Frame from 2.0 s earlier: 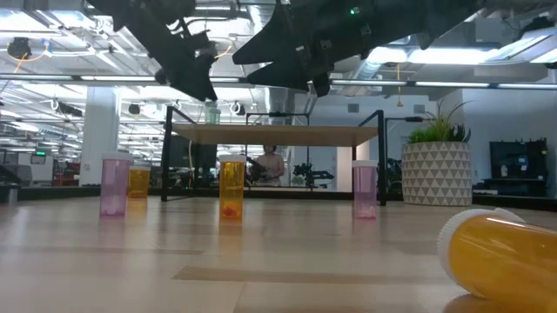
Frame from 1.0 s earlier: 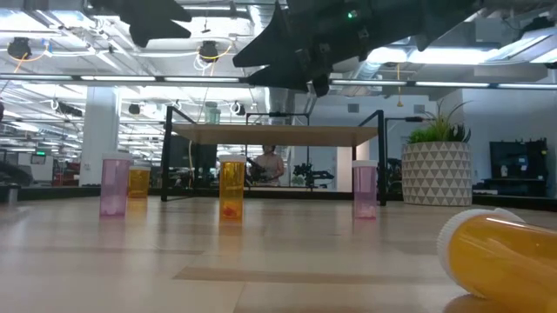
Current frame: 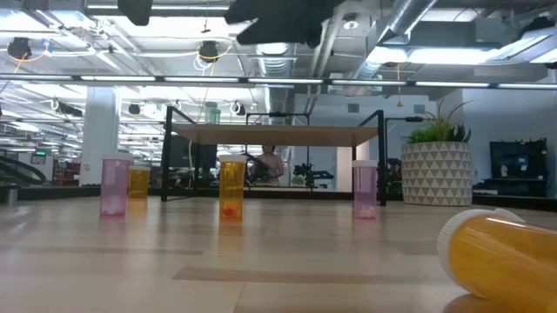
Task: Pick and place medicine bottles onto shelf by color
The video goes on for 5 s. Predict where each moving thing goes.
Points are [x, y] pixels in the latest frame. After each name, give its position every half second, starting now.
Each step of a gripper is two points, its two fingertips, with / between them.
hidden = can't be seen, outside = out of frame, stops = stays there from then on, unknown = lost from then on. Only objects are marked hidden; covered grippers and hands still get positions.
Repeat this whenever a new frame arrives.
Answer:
robot's left gripper: outside [129, 1]/outside [113, 76]/[71, 34] [47, 72]/outside outside outside outside outside outside outside outside
robot's right gripper: [229, 23]/[242, 44] outside/[251, 21] [264, 29]/[275, 50] [258, 41]/[268, 61] outside outside outside outside outside stops

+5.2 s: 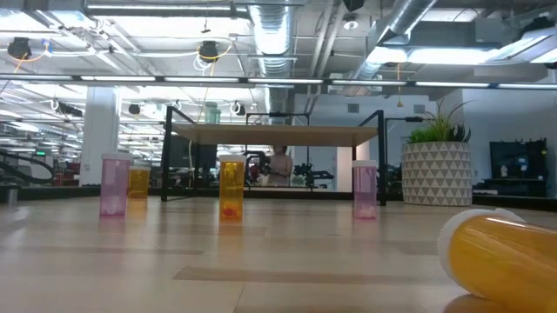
green medicine bottle: hidden hidden hidden hidden hidden hidden [205, 44] [209, 84] [212, 86] [184, 44] [152, 11]
robot's left gripper: outside outside outside [32, 84]/[18, 77] outside outside [212, 40]/[216, 36] [213, 87]/[218, 85] [219, 85]/[225, 84] [194, 39]/[195, 32] outside
robot's right gripper: outside outside outside outside outside outside outside/[258, 5] outside/[258, 18] outside/[259, 18] outside outside

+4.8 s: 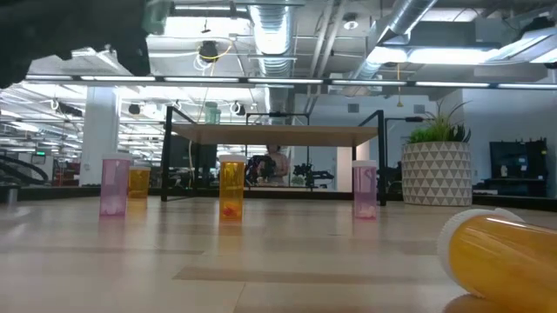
green medicine bottle: [158, 14] [144, 6] [143, 7] [157, 6] [171, 4] [167, 3] [163, 2] [162, 2] [163, 1] [153, 0] [152, 3]
robot's left gripper: [174, 4]/outside outside outside outside outside outside outside outside outside outside outside
robot's right gripper: outside outside outside outside outside/[178, 1] outside outside outside outside outside outside

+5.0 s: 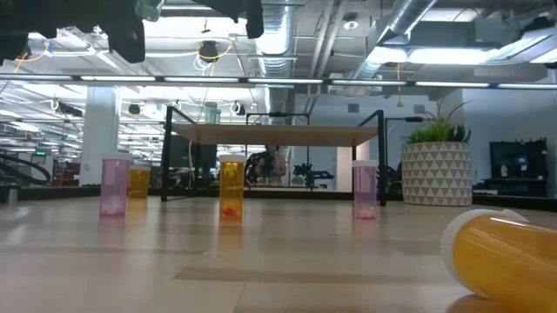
green medicine bottle: [152, 3] [154, 6] [150, 2] [152, 3] [157, 10] [173, 27] [202, 58] [216, 71] [213, 80] [204, 99] [205, 105]
robot's left gripper: outside outside outside outside [179, 20]/outside [138, 32]/[134, 8] [130, 34]/[126, 12] [130, 36]/[129, 17] [136, 44]/[139, 29] stops
robot's right gripper: outside outside outside outside outside [180, 5]/[189, 20] [203, 35]/[212, 42] [219, 58]/[226, 64] [208, 70]/[215, 75] [206, 81]/[213, 85] [204, 98]/[211, 101]

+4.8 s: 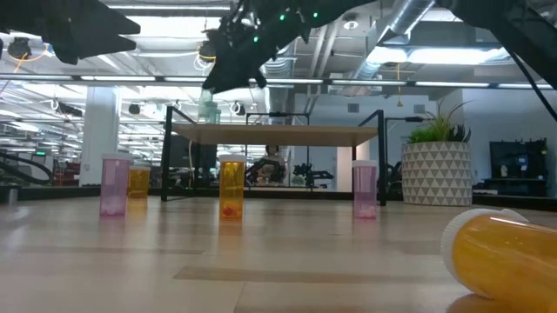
robot's left gripper: [136, 45]/[140, 31] [136, 45]/[140, 31] [136, 45]/[140, 30] [136, 45]/[140, 30] [136, 49]/[139, 35] [137, 50]/[139, 36] [148, 56]/[154, 46] [160, 64]/[167, 52] [161, 79]/[166, 70] [168, 60]/[170, 47] [168, 61]/[170, 47]
robot's right gripper: [205, 88]/[212, 92] [202, 98]/[209, 101] [201, 97]/[209, 101] [200, 94]/[213, 100] [206, 53]/[216, 67] [250, 62]/[263, 76] [286, 65]/[296, 84] [272, 68]/[283, 91] [264, 74]/[277, 99] [254, 72]/[268, 93] [254, 78]/[269, 97]

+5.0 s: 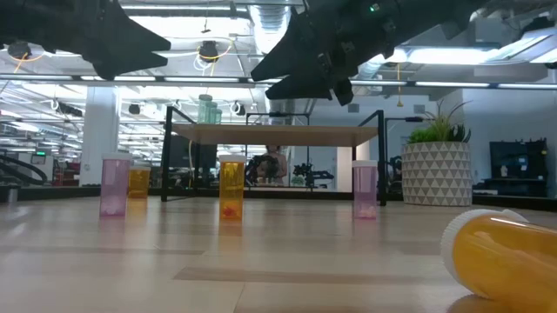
pink medicine bottle: [365, 190] [365, 190] [365, 190] [366, 190] [368, 190] [369, 190] [368, 190] [328, 151] [292, 114] [271, 86] [265, 67]
robot's left gripper: [168, 61]/[170, 47] [169, 60]/[169, 45] [170, 58]/[168, 41] [170, 58]/[168, 40] [170, 58]/[168, 40] [170, 58]/[168, 40] [170, 58]/[168, 40] [170, 57]/[168, 39] [170, 53]/[167, 32] [157, 42]/[151, 19] [145, 51]/[141, 29]
robot's right gripper: [254, 78]/[269, 97] [264, 79]/[278, 97] [272, 91]/[286, 108] [330, 149]/[346, 157] [351, 162]/[367, 167] [356, 165]/[373, 172] [360, 167]/[371, 171] [327, 136]/[337, 142] [272, 76]/[281, 84] [271, 78]/[279, 84] [263, 51]/[270, 58]

